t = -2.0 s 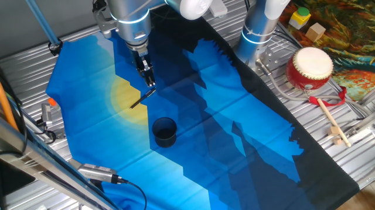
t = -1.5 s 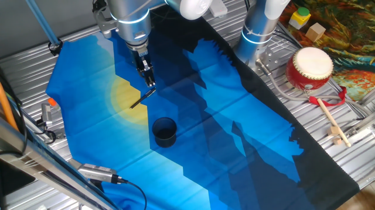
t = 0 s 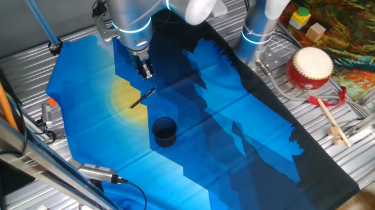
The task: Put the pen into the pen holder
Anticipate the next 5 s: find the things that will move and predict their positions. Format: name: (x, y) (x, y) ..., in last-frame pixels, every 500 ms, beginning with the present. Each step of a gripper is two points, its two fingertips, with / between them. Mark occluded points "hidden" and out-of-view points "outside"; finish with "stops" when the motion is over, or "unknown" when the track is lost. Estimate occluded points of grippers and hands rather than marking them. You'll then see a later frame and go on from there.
gripper: (145, 79)/(145, 79) (145, 79)/(145, 79) (143, 86)/(143, 86) (144, 90)/(144, 90) (145, 93)/(145, 93) stops

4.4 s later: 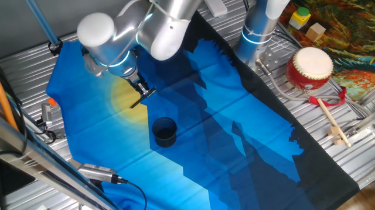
black pen: (143, 98) (143, 98) (143, 98) (143, 98) (143, 98) (142, 98) (141, 97) (140, 95) (139, 92) stops
gripper: (145, 93)/(145, 93) (146, 94)/(146, 94) (148, 94)/(148, 94) (150, 97)/(147, 92) (152, 99)/(147, 92) (151, 99)/(148, 95) (150, 98)/(148, 95) (148, 92)/(146, 90) (146, 90)/(144, 88) stops

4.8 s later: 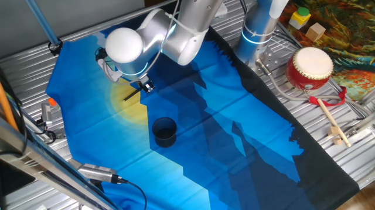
black pen: (138, 91) (139, 91) (140, 90) (138, 95) (139, 98) (141, 100) stops
gripper: (145, 89)/(144, 87) (145, 89)/(144, 87) (148, 88)/(147, 86) (147, 92)/(146, 90) (146, 97)/(145, 95) (150, 97)/(149, 95) stops

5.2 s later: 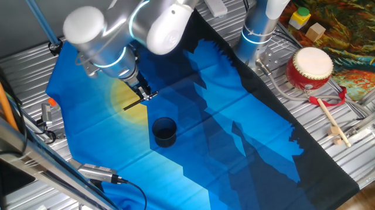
black pen: (141, 101) (140, 100) (149, 99) (159, 93) (167, 91) (167, 97) (165, 106) (168, 113) (170, 117) stops
gripper: (150, 98)/(148, 96) (150, 98)/(149, 96) (156, 98)/(155, 96) (170, 90)/(169, 88) (178, 88)/(177, 86) (176, 97)/(176, 95) (176, 106)/(175, 104) (178, 113)/(177, 110) (180, 116)/(180, 114) stops

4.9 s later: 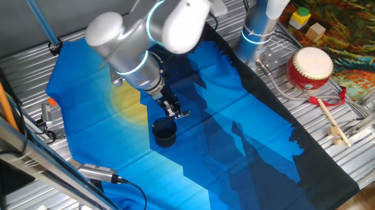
black pen: (171, 119) (172, 119) (173, 119) (174, 119) (174, 119) (173, 119) (173, 118) (173, 117) (178, 124) (187, 141) (185, 144)
gripper: (181, 116)/(180, 114) (182, 115)/(181, 113) (182, 115)/(182, 113) (183, 115)/(182, 114) (183, 115)/(182, 113) (183, 114)/(182, 113) (182, 114)/(181, 112) (183, 112)/(182, 111) (183, 112)/(183, 111) (183, 114)/(179, 106) (184, 116)/(176, 102)

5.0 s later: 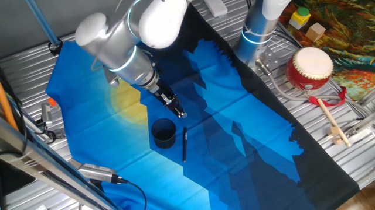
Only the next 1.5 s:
gripper: (184, 116)/(176, 102) (184, 111)/(173, 94) (178, 93)/(172, 83) (175, 86)/(175, 86)

